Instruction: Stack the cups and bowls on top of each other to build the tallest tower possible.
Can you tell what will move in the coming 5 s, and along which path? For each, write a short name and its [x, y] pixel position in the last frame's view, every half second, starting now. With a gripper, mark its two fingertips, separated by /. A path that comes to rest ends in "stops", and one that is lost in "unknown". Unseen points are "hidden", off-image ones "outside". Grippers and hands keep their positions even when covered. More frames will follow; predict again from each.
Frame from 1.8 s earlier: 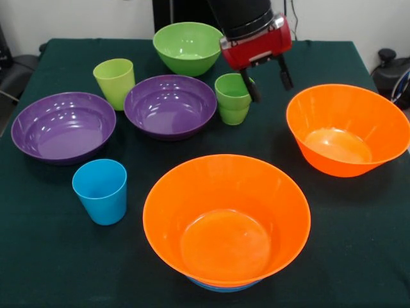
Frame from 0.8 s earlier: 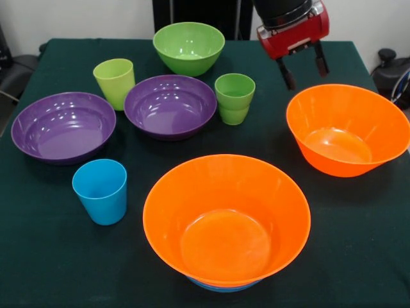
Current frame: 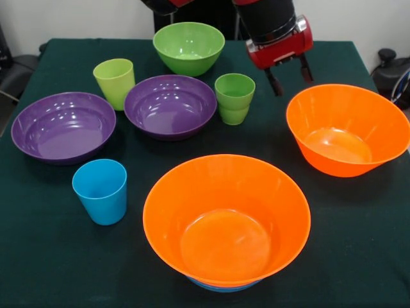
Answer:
green ridged cup: [234, 98] [234, 98] [233, 98] [231, 97] [231, 97] [231, 97] [231, 97] [229, 98] [226, 99] stops
shallow purple bowl: [170, 107] [170, 107] [169, 107] [168, 107] [168, 107] [168, 107] [168, 107] [166, 108] [162, 108] stops
gripper: [306, 83]/[284, 92] [294, 86]/[273, 95] [286, 88]/[266, 97] [291, 87]/[272, 97] [306, 83]/[288, 94] [315, 83]/[298, 95] [313, 95]/[295, 107] [310, 101]/[292, 112] [303, 99]/[285, 111] [293, 91]/[272, 103] [291, 84]/[269, 96]

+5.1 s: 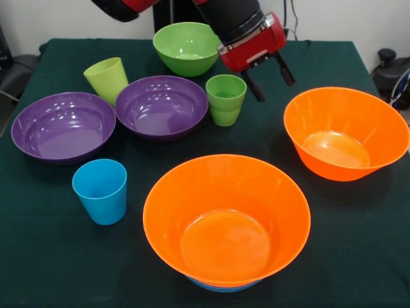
gripper: [291, 84]/[269, 96] [297, 83]/[276, 95] [308, 82]/[286, 94] [318, 83]/[295, 97] [317, 93]/[293, 107] [305, 110]/[280, 124] [293, 123]/[269, 135] [291, 124]/[267, 134] [299, 123]/[276, 134] [309, 132]/[286, 141] [300, 141]/[278, 150]

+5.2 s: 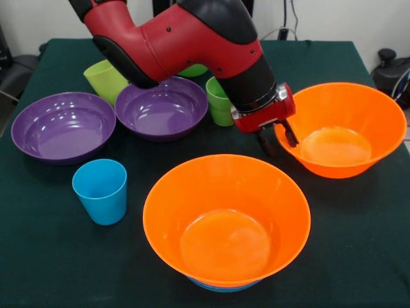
orange bowl: [341, 129] [336, 126] [340, 127] [340, 127] [340, 128] [336, 132] [327, 136] [331, 125] [360, 73] [391, 9] [380, 3]
gripper: [295, 145]/[276, 153] [295, 148]/[295, 148] [295, 148]/[295, 148] [295, 148]/[295, 148] [297, 148]/[297, 148] [291, 149]/[291, 149] [278, 150]/[278, 150] [278, 140]/[278, 140] [316, 65]/[316, 65] outside outside

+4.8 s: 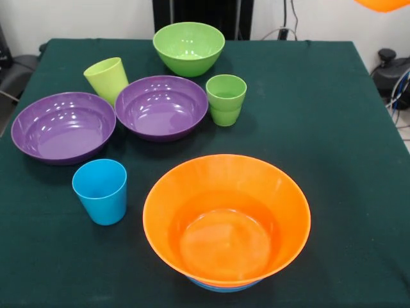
orange bowl: [391, 2] [356, 5] [325, 33] [304, 91] [311, 161] [305, 188] [306, 178] [299, 138] [254, 131] [204, 153] [199, 178]
gripper: outside outside [241, 13]/[241, 13] [217, 96]/[217, 96] [224, 169]/[224, 169] [215, 201]/[215, 201] [216, 191]/[216, 191] [221, 137]/[221, 137] [174, 132]/[174, 132] [120, 154]/[120, 154] [121, 188]/[121, 188]

